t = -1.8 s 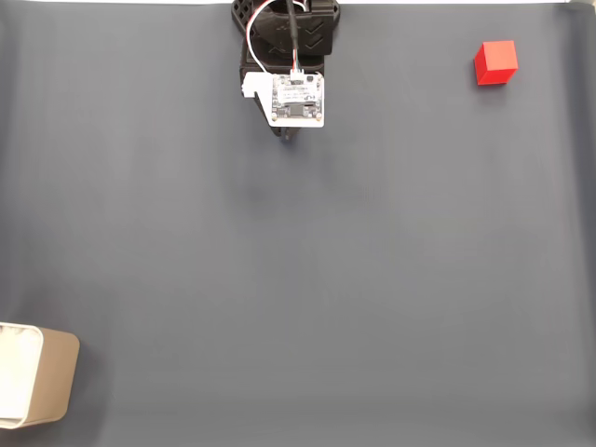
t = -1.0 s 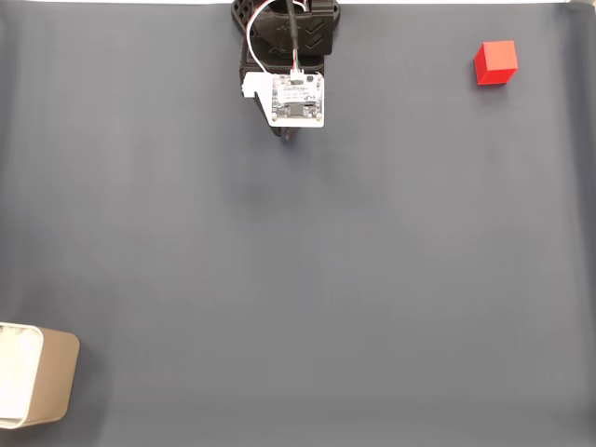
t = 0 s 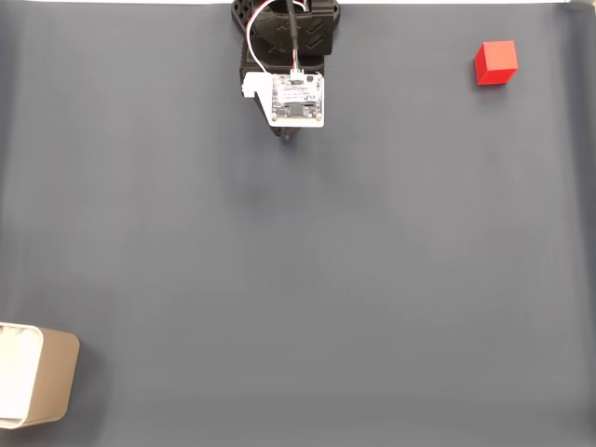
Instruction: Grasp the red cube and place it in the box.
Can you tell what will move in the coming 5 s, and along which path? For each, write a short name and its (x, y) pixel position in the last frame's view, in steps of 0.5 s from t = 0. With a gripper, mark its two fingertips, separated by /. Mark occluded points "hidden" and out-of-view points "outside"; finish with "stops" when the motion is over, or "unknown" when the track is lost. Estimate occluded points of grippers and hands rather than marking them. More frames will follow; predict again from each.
black gripper: (278, 135)/(287, 139) (278, 135)/(287, 139) (278, 135)/(287, 139) (278, 153)/(288, 157) (278, 175)/(289, 177) (338, 173)/(348, 173) (412, 166)/(422, 162) (485, 138)/(495, 132) (557, 33)/(564, 23) outside outside

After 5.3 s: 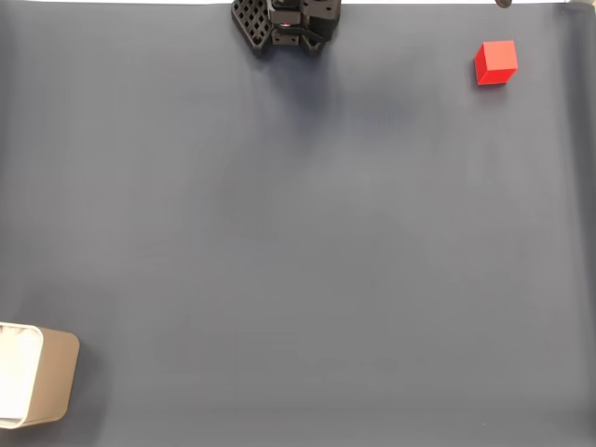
black gripper: (505, 7)/(505, 0) (505, 11)/(504, 0) (510, 19)/(505, 0) (508, 40)/(502, 0) (512, 55)/(505, 3) (512, 63)/(505, 11) (506, 68)/(500, 16) (503, 69)/(497, 18) (503, 72)/(497, 21) (503, 75)/(496, 26) (502, 76)/(497, 36)

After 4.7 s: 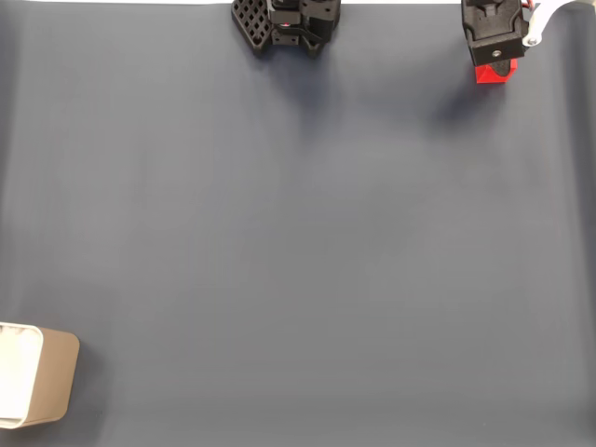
red cube: (495, 61) (495, 61) (494, 59) (493, 59) (491, 66) (489, 72) (492, 104) (500, 154) (508, 204) (405, 288) (237, 348)
black gripper: (503, 75)/(496, 28) (502, 76)/(498, 42) (498, 75)/(495, 43) (493, 76)/(492, 44) (490, 81)/(491, 49) (487, 86)/(489, 54) (487, 117)/(498, 85) (487, 167)/(513, 134) (488, 217)/(528, 183) (377, 294)/(434, 278) (211, 348)/(271, 357)

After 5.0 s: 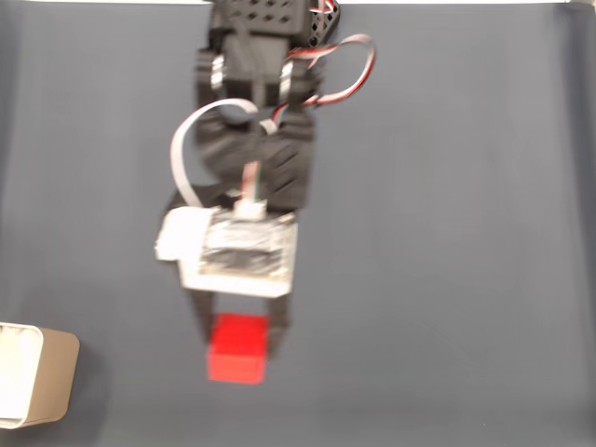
red cube: (237, 348) (98, 386) (19, 384) (0, 372) hidden hidden hidden hidden hidden (15, 359) (15, 359)
black gripper: (211, 348)/(271, 357) (75, 377)/(130, 402) (0, 379)/(48, 407) (0, 370)/(5, 402) (0, 356)/(0, 389) (0, 351)/(0, 385) (0, 351)/(0, 389) (0, 351)/(0, 396) (0, 351)/(13, 403) (0, 351)/(25, 409) (0, 351)/(11, 403)

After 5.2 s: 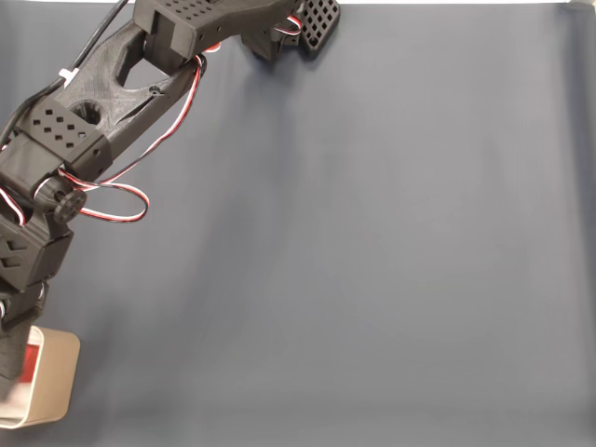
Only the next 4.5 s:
black gripper: (0, 351)/(1, 400) (0, 372)/(0, 383) (137, 372)/(150, 382) (223, 307)/(238, 313) (264, 241)/(276, 243) (276, 209)/(287, 211) (283, 185)/(293, 187) (283, 169)/(293, 171) (282, 153)/(291, 156) (281, 138)/(290, 142)

